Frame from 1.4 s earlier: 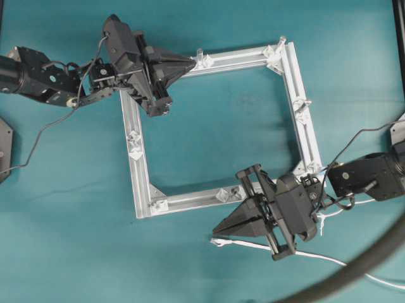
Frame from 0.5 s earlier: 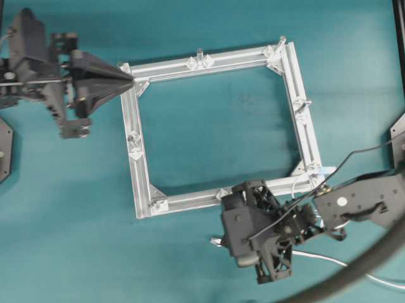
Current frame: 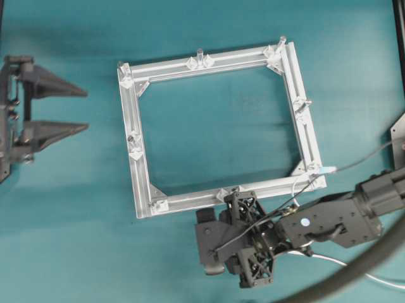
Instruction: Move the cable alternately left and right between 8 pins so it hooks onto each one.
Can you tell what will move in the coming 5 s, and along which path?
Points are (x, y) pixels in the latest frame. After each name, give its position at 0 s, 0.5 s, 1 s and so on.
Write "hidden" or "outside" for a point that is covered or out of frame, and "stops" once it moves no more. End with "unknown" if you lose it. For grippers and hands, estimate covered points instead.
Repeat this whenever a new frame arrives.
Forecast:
white cable: (339, 243) (339, 242) (339, 240) (337, 236) (335, 230) (333, 224) (330, 221) (324, 219) (312, 218) (302, 216) (296, 210)
robot's left gripper: (72, 110) (49, 121) (45, 123) (36, 124) (38, 126) stops
robot's right gripper: (222, 245) (218, 246) (227, 242) (263, 204) (233, 150) (204, 138) (189, 155) (177, 197) (163, 231) (139, 244) (109, 210)

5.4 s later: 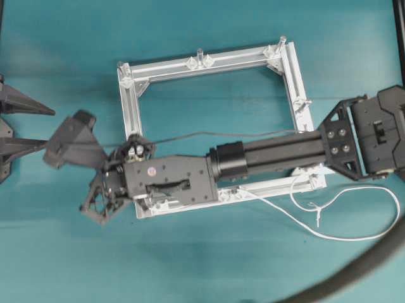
white cable: (291, 206) (287, 204) (282, 202) (272, 198) (259, 192) (246, 187) (241, 187) (233, 186) (229, 186) (227, 185) (222, 182)
robot's right gripper: (105, 176) (115, 161) (142, 154) (153, 121) (136, 100) (119, 86) (103, 74) (98, 42) (115, 26) (119, 42) (134, 54)

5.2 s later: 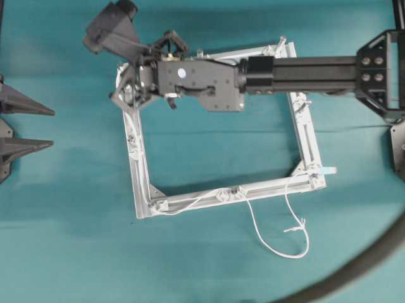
white cable: (220, 180) (212, 172) (203, 160) (199, 150) (197, 138) (197, 133) (198, 131) stops
robot's right gripper: (135, 68) (158, 112) (202, 101) (239, 79) (269, 50) (281, 29) (283, 29) (281, 30) (281, 23) (286, 31) (286, 55)

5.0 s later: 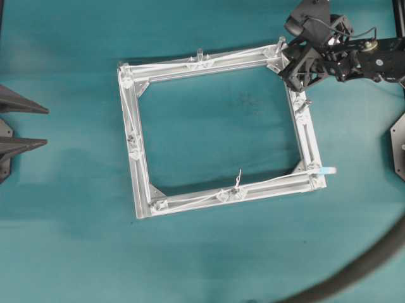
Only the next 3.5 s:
robot's right gripper: (286, 55) (287, 57) (287, 59) (288, 63) (288, 94) (319, 90) (341, 102) (353, 109)

